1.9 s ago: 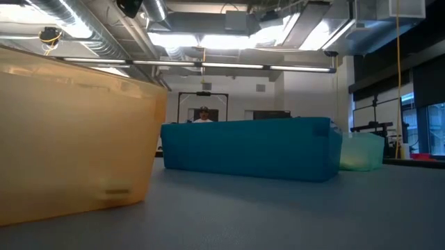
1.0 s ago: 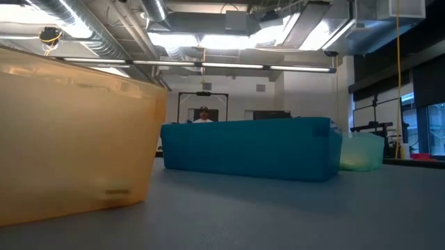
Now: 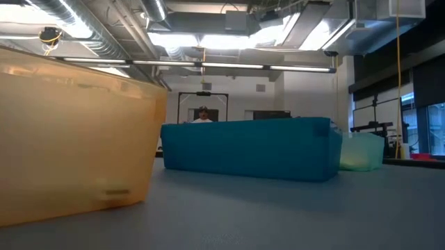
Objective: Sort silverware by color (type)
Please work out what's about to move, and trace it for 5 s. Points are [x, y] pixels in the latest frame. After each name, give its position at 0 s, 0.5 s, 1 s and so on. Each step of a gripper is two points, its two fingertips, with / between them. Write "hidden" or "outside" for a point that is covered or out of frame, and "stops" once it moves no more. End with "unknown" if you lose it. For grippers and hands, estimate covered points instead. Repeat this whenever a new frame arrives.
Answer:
thin wooden chopstick: hidden hidden hidden hidden [334, 30] [279, 37] [241, 44] [255, 76] [256, 111] [254, 126] [253, 135]
robot's left gripper: outside outside [120, 21]/[116, 16] [116, 44]/[111, 41] [116, 56]/[113, 53] [116, 63]/[112, 60] stops
robot's right gripper: outside outside outside [429, 83]/[428, 84] [333, 27]/[332, 27] [279, 43]/[279, 43] [254, 54]/[254, 54] [255, 74]/[255, 74] [261, 112]/[261, 112] [275, 143]/[275, 143] [273, 146]/[273, 146]

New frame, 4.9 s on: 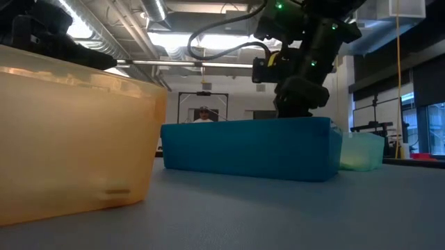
robot's right gripper: [273, 146]/[273, 146] [273, 146]/[273, 146] [273, 146]/[273, 145] [273, 146]/[273, 145] [257, 116]/[257, 116] [258, 46]/[258, 46] outside [337, 14]/[337, 14] [361, 21]/[361, 21] [376, 24]/[376, 24] [363, 44]/[363, 44]

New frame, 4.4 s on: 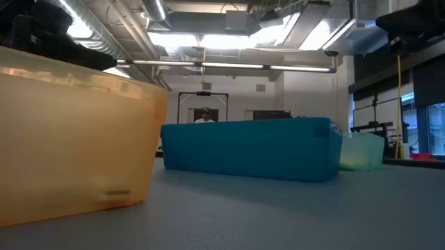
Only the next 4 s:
robot's right gripper: [375, 23]/[375, 23] [368, 38]/[368, 38] [358, 62]/[358, 62] [358, 65]/[358, 65] stops

